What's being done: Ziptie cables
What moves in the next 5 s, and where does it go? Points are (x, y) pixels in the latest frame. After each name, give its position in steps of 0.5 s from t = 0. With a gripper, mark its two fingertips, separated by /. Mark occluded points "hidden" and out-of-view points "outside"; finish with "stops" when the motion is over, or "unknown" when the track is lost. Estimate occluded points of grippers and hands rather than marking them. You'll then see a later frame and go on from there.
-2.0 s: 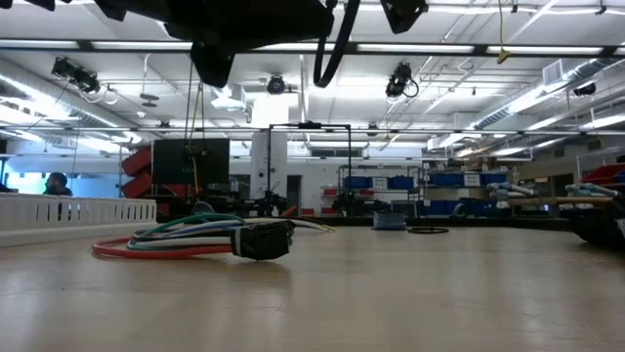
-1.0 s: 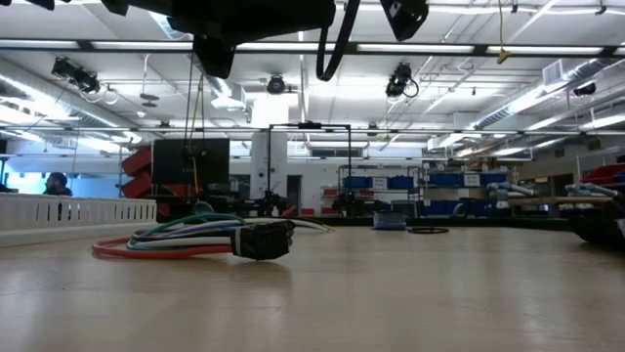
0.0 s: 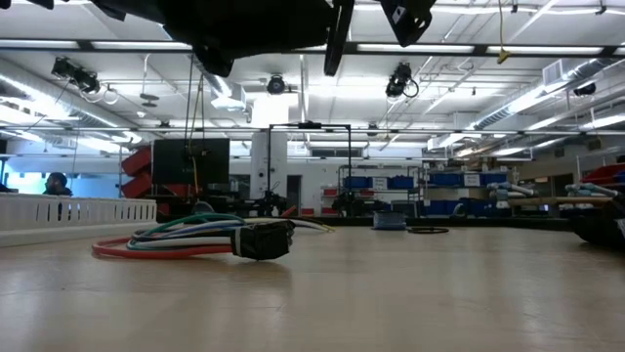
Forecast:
black zip tie loop: (339, 21) (340, 30) (338, 28) (327, 16) (338, 17) (348, 19) (349, 19) (351, 22) (278, 51) (185, 88) (162, 99)
multicolored cable bundle with black connector: (207, 238) (207, 238) (207, 238) (207, 238) (207, 238) (207, 238) (207, 238) (207, 238) (207, 238) (207, 238) (242, 229)
robot's left gripper: (326, 30)/(331, 13) (319, 2)/outside outside outside outside outside outside outside (305, 50)/(305, 50) (220, 45)/(220, 45) (195, 67)/(195, 67)
robot's right gripper: outside outside outside outside outside outside outside outside outside/(333, 9) (336, 96)/(332, 120) (261, 207)/(268, 221)

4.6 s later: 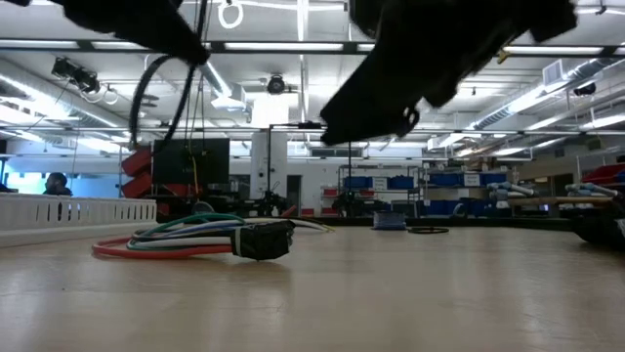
black zip tie loop: (167, 95) (161, 100) (155, 105) (149, 110) (152, 101) (158, 93) (164, 104) (151, 110) (143, 110) (136, 108) (130, 99)
multicolored cable bundle with black connector: (207, 238) (250, 227) (294, 216) (337, 205) (361, 224) (363, 229) (363, 229) (363, 229) (365, 229) (429, 198) (462, 146)
robot's left gripper: (205, 56)/(205, 56) (195, 67)/(195, 67) (195, 67)/(195, 67) (188, 65)/(188, 65) (192, 57)/(192, 57) (195, 53)/(195, 53) (200, 56)/(200, 56) (194, 62)/(194, 62) (189, 62)/(189, 62) (188, 62)/(188, 62) (188, 53)/(188, 53)
robot's right gripper: (319, 130)/(319, 151) (249, 220)/(257, 234) (284, 244)/(284, 244) (478, 136)/(477, 135) (475, 120)/(482, 118) (407, 126)/(438, 136) (418, 198)/(456, 203) (451, 242)/(482, 244) (470, 249)/(477, 249) (520, 147)/(520, 147) (470, 21)/(470, 21)

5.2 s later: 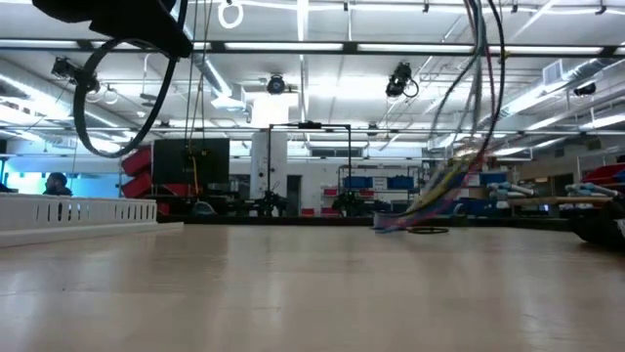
black zip tie loop: (128, 93) (164, 92) (200, 92) (229, 93) (253, 94) (273, 99) (290, 108) (311, 120) (329, 136) (333, 147) (327, 165)
multicolored cable bundle with black connector: (467, 119) (436, 112) (405, 105) (407, 122) (430, 153) (436, 172) (416, 171) (400, 172) (398, 176) (388, 187) (359, 226)
black zip tie loop: (428, 230) (434, 230) (440, 231) (442, 231) (442, 231) (442, 231) (442, 231) (442, 231) (442, 231) (445, 231) (453, 232)
robot's left gripper: (189, 44)/(189, 44) (212, 41)/(212, 41) (235, 50)/(235, 50) (267, 81)/(267, 81) (276, 79)/(276, 79) (290, 59)/(290, 59) (306, 50)/(306, 50) (318, 85)/(318, 85) (333, 103)/(333, 103) (339, 105)/(339, 105) (336, 111)/(336, 111)
robot's right gripper: outside outside (384, 0)/(384, 0) (361, 16)/(361, 16) (400, 88)/(400, 88) (373, 119)/(373, 119) (317, 89)/(317, 89) (338, 127)/(338, 128) (352, 143)/(351, 143) (343, 135)/(341, 138) (371, 126)/(355, 155)

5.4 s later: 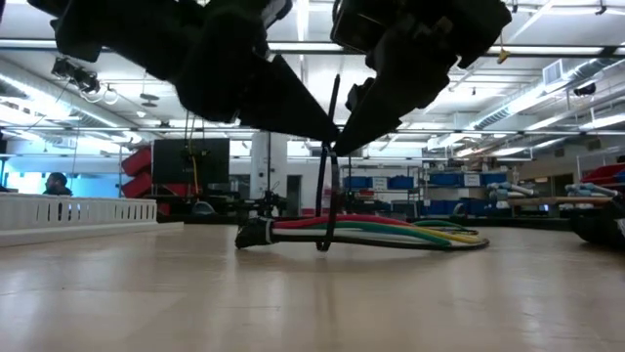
black zip tie loop: (328, 182) (330, 190) (334, 188) (334, 190) (344, 195) (356, 198) (356, 198) (357, 199) (358, 200) (355, 196) (338, 166)
multicolored cable bundle with black connector: (359, 233) (359, 233) (359, 233) (359, 233) (359, 233) (359, 233) (359, 233) (359, 232) (359, 231) (360, 224) (361, 193)
robot's left gripper: (338, 134)/(338, 134) (341, 139)/(341, 139) (344, 133)/(344, 133) (344, 133)/(344, 133) (322, 125)/(322, 125) (287, 182)/(278, 190) (287, 215)/(274, 227) (290, 233)/(278, 248) (283, 241)/(282, 243) (278, 234)/(277, 236) (268, 177)/(267, 178)
robot's right gripper: (350, 137)/(337, 152) (334, 115)/(325, 125) (331, 115)/(328, 118) (329, 118)/(329, 118) (349, 139)/(349, 139) (351, 139)/(351, 139) (351, 139)/(351, 139) (350, 142)/(350, 142) (353, 143)/(353, 143) (359, 148)/(359, 148) (327, 107)/(327, 107)

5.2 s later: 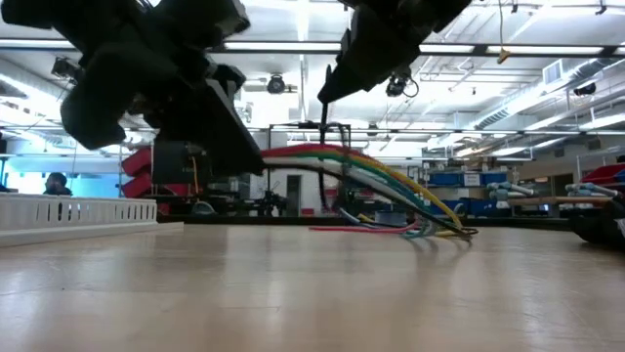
black zip tie loop: (332, 156) (331, 173) (329, 169) (322, 153) (291, 143) (329, 168) (361, 89) (388, 19) (381, 53) (359, 94) (308, 149)
multicolored cable bundle with black connector: (361, 182) (332, 171) (288, 154) (270, 134) (263, 127) (262, 122) (298, 94) (329, 71) (310, 92) (286, 124) (249, 179)
black zip tie loop: (453, 232) (449, 231) (414, 231) (400, 233) (391, 233) (390, 232) (390, 232) (390, 232) (390, 232) (392, 232) (400, 232)
robot's left gripper: (263, 164)/(262, 165) (220, 138)/(219, 139) (170, 95)/(169, 96) (148, 61)/(148, 61) (145, 55)/(144, 55) (139, 51)/(138, 51) (138, 4)/(137, 3) (143, 8)/(143, 7) (147, 18)/(147, 17) (110, 119)/(109, 118) (46, 198)/(44, 198)
robot's right gripper: (320, 98)/(320, 98) (321, 114)/(321, 114) (338, 109)/(338, 109) (367, 143)/(367, 143) (310, 79)/(310, 79) (370, 137)/(370, 137) (409, 43)/(409, 43) outside (409, 2)/(409, 2) (359, 71)/(359, 71) (306, 121)/(306, 121)

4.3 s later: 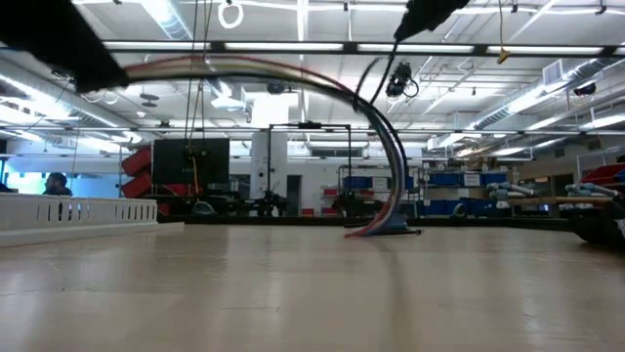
black zip tie loop: (376, 75) (325, 130) (295, 166) (295, 165) (294, 162) stops
multicolored cable bundle with black connector: (298, 106) (261, 161) (237, 192) (227, 200) stops
black zip tie loop: (390, 232) (398, 232) stops
robot's left gripper: (128, 84)/(127, 84) (56, 187)/(54, 187) (50, 197)/(43, 198) (144, 84)/(137, 73) (258, 91)/(263, 78) (287, 117)/(289, 104) (310, 121)/(315, 109) (310, 122)/(314, 115) (307, 130)/(310, 126) (308, 129)/(309, 128) (306, 137)/(307, 136)
robot's right gripper: (392, 40)/(392, 40) (311, 123)/(311, 123) (305, 117)/(305, 117) (306, 114)/(306, 114) (303, 109)/(303, 109) stops

